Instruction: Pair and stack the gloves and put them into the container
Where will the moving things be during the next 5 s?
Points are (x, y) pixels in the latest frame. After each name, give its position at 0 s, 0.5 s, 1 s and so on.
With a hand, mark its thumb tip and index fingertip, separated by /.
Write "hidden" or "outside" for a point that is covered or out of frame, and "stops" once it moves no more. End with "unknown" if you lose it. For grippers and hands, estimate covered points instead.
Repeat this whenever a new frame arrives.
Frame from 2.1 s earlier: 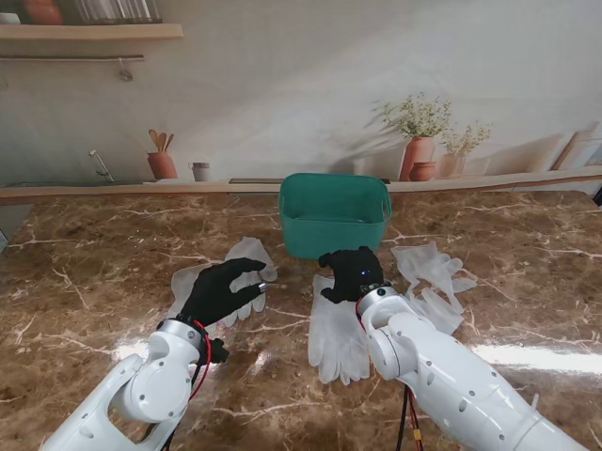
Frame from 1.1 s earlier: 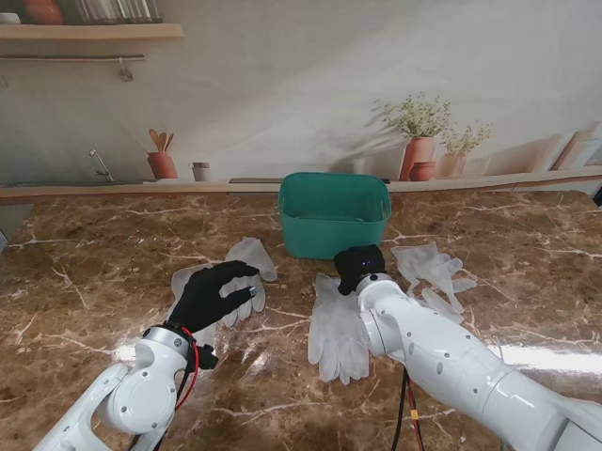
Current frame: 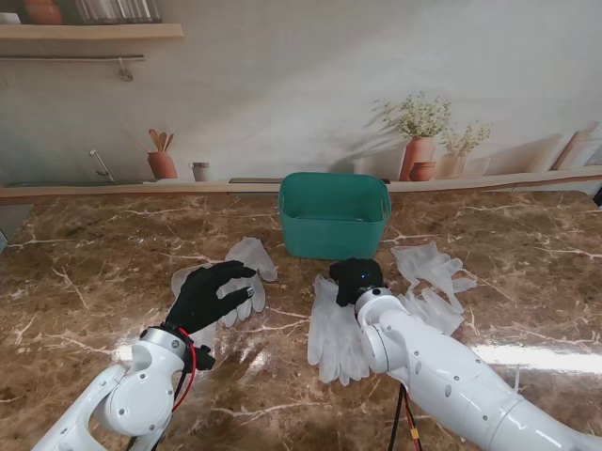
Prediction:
stacked pair of translucent gloves: (339, 329) (339, 329) (338, 319) (337, 339) (336, 347) (336, 347) (336, 347) (336, 348) (339, 352) (344, 356) (335, 343)
right black-gloved robot hand: (340, 302)/(332, 278) (340, 297)/(334, 280) (334, 279)/(331, 268) (334, 334)/(331, 320) (323, 360)/(324, 341) (321, 341)/(299, 328) (329, 349)/(279, 333) (336, 351)/(288, 341) (333, 342)/(296, 332) (338, 343)/(315, 336) (327, 325)/(311, 318)

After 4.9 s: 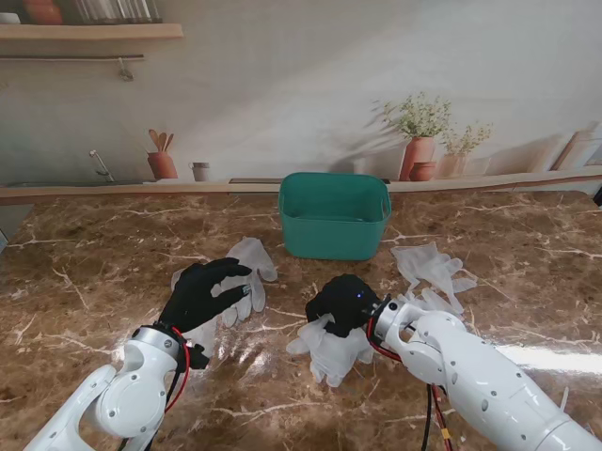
stacked pair of translucent gloves: (336, 345) (332, 333) (337, 344) (341, 352) (338, 334) (334, 284) (332, 228) (332, 193) (338, 186) (336, 184) (329, 203)
right black-gloved robot hand: (327, 327)/(311, 319) (327, 317)/(313, 308) (336, 340)/(320, 314) (344, 359)/(327, 321) (344, 343)/(332, 328) (342, 294)/(333, 291) (340, 238)/(331, 235) (340, 201)/(332, 197) (343, 193)/(335, 190) (341, 187)/(328, 175) (339, 196)/(328, 178)

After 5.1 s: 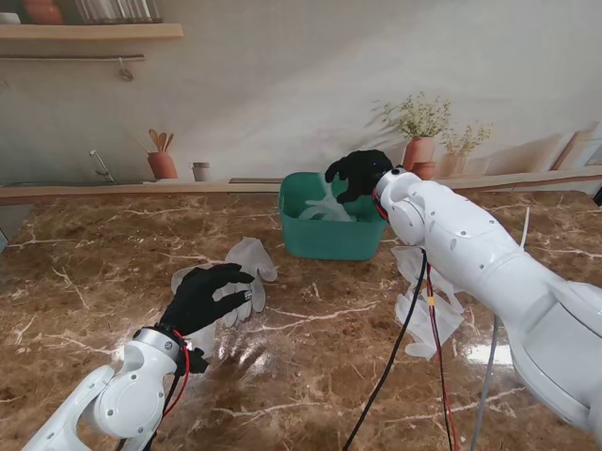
translucent disposable glove: (428, 322) (428, 322) (428, 322) (428, 322) (428, 322) (428, 322) (428, 322) (428, 322) (428, 322) (416, 317) (383, 307)
left black-gloved robot hand: (250, 294)/(253, 279) (251, 293)/(255, 279) (261, 288)/(264, 266) (267, 283)/(269, 258) (267, 282)/(270, 257) (265, 281)/(268, 256) (262, 280)/(267, 254) (262, 279)/(266, 254) (263, 280)/(268, 255) (265, 282)/(271, 260) (271, 288)/(276, 274)
right black-gloved robot hand: (339, 199)/(328, 179) (347, 198)/(336, 172) (369, 246)/(360, 214) (394, 286)/(389, 251) (418, 295)/(420, 263) (446, 302)/(458, 272) (438, 317)/(453, 286) (413, 331)/(425, 300) (412, 338)/(418, 307) (408, 327)/(409, 303) (383, 303)/(386, 288)

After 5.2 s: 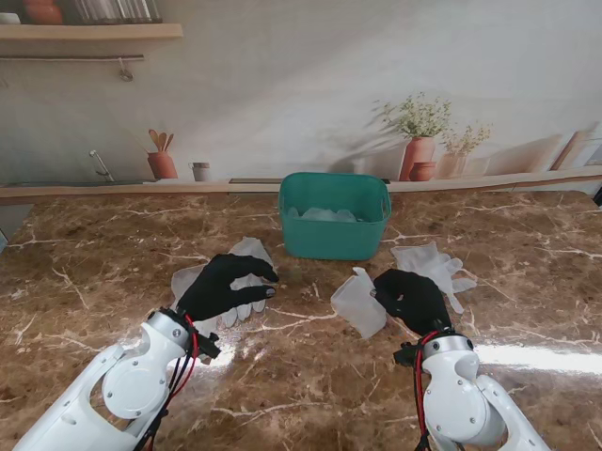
translucent disposable glove: (371, 303) (336, 293) (325, 294) (316, 301) (304, 317) (292, 335) (291, 359) (300, 385) (308, 381) (316, 356) (321, 343)
left black-gloved robot hand: (274, 291)/(277, 279) (292, 312)/(297, 268) (299, 300)/(295, 275) (290, 287)/(288, 275) (287, 295)/(287, 284) (287, 309)/(288, 299) (281, 334)/(282, 322) (283, 357)/(282, 344) (290, 345)/(288, 331) (303, 316)/(300, 301) (306, 300)/(309, 284)
right black-gloved robot hand: (373, 293)/(376, 282) (342, 284)/(344, 274) (334, 284)/(334, 273) (342, 301)/(339, 283) (331, 314)/(333, 295) (314, 324)/(322, 306) (315, 344)/(320, 327) (316, 357)/(321, 341) (321, 343)/(325, 328) (331, 309)/(334, 296) (338, 294)/(342, 281)

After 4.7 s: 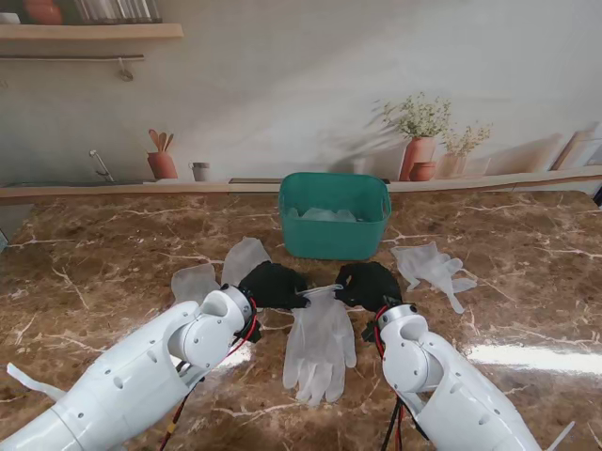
left black-gloved robot hand: (309, 303)/(306, 288) (304, 298)/(311, 282) (311, 289)/(312, 264) (304, 288)/(302, 255) (285, 291)/(286, 255) (284, 290)/(283, 254) (281, 290)/(280, 255) stops
right black-gloved robot hand: (336, 294)/(339, 282) (340, 293)/(344, 281) (342, 288)/(349, 264) (360, 283)/(370, 252) (395, 268)/(406, 240) (418, 247)/(431, 222) (427, 245)/(443, 218) (425, 250)/(443, 227) (427, 252)/(434, 235) (424, 247)/(424, 234) (421, 234)/(424, 224)

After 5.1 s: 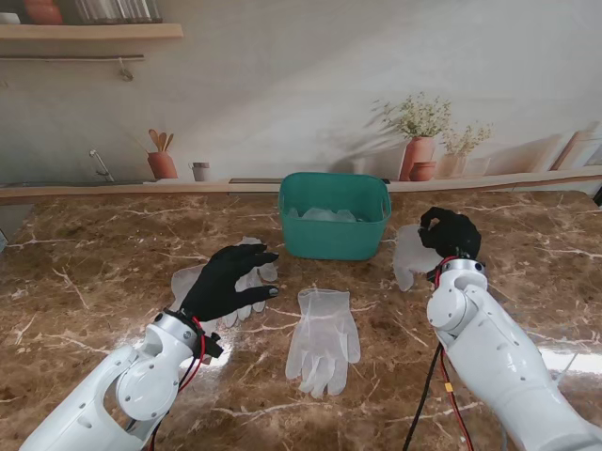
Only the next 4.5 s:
translucent disposable glove: (426, 260) (413, 262) (385, 280) (347, 301) (322, 317) (317, 325) (310, 341) (303, 378) (310, 363) (318, 348)
left black-gloved robot hand: (277, 291)/(277, 256) (282, 291)/(284, 257) (288, 292)/(289, 258) (286, 301)/(289, 261) (286, 307)/(291, 265) (290, 308)/(295, 270) (293, 322)/(291, 306) (288, 357)/(289, 343) (297, 337)/(293, 321) (307, 317)/(298, 299)
right black-gloved robot hand: (420, 232)/(424, 223) (420, 236)/(426, 225) (397, 250)/(402, 237) (358, 268)/(362, 254) (332, 282)/(335, 268) (324, 292)/(326, 278) (331, 315)/(334, 301) (325, 351)/(329, 336) (330, 326)/(333, 312) (336, 300)/(338, 287)

